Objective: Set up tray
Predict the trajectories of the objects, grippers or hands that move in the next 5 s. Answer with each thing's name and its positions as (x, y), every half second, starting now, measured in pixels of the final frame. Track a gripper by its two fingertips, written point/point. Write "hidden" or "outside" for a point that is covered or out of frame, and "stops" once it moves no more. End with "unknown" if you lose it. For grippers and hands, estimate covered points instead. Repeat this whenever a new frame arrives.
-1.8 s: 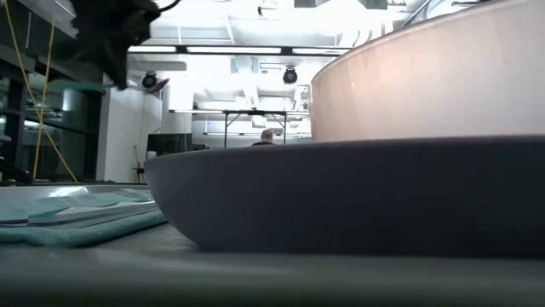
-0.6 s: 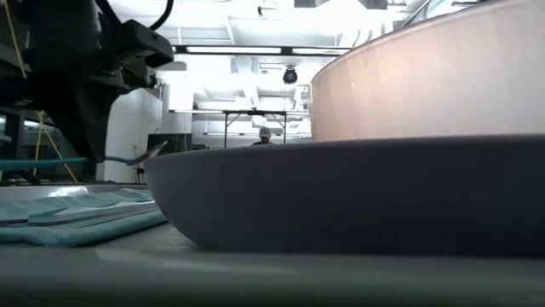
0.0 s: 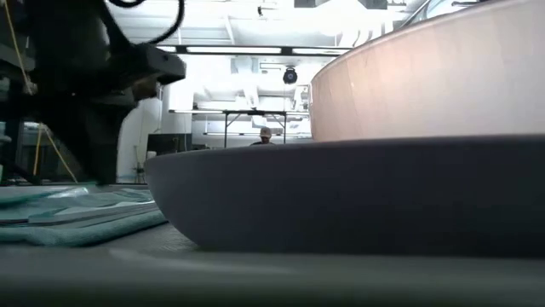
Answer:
spoon with teal handle: (80, 191) (84, 161) (80, 174) (77, 187) (76, 195) (77, 202) (78, 207) stops
robot's left gripper: (105, 182)/(105, 182) (102, 163)/(102, 163) (114, 177)/(114, 177) (77, 192)/(77, 192) (78, 211)/(78, 211) (74, 212)/(82, 214) (69, 211)/(95, 215) (81, 168)/(117, 174) (152, 79)/(179, 77) (148, 26)/(164, 20) (106, 36)/(116, 29)

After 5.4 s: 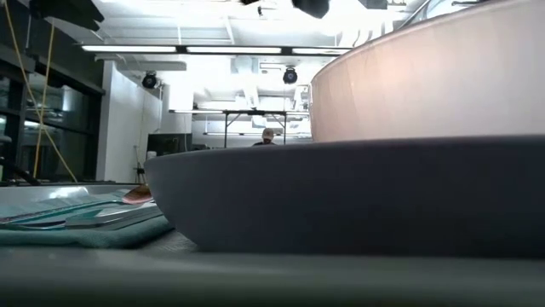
robot's left gripper: (101, 30)/(105, 21) (102, 29)/(104, 19) (101, 29)/(103, 19) (87, 56)/(89, 48) (79, 81)/(77, 71) (96, 64)/(90, 53) (125, 70)/(120, 57) (133, 75)/(133, 65) (137, 75)/(138, 67) (139, 80)/(140, 75) (133, 108)/(131, 108)
robot's right gripper: (245, 20)/(245, 20) (215, 86)/(215, 86) (257, 129)/(257, 129) (273, 114)/(273, 114) (290, 36)/(290, 36) (357, 6)/(357, 6) (394, 34)/(394, 34) (413, 58)/(413, 58) (408, 59)/(408, 59) (402, 80)/(402, 80) (402, 100)/(402, 100)

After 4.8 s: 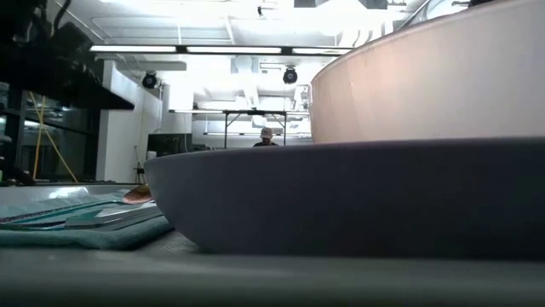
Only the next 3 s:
robot's left gripper: (134, 103)/(133, 102) (132, 107)/(131, 110) (140, 94)/(138, 98) (145, 98)/(143, 103) (148, 96)/(146, 102) stops
robot's right gripper: (402, 94)/(402, 94) (403, 106)/(403, 106) (405, 115)/(405, 115) (403, 96)/(403, 96) (405, 106)/(405, 106) (411, 126)/(411, 126) (411, 126)/(411, 126)

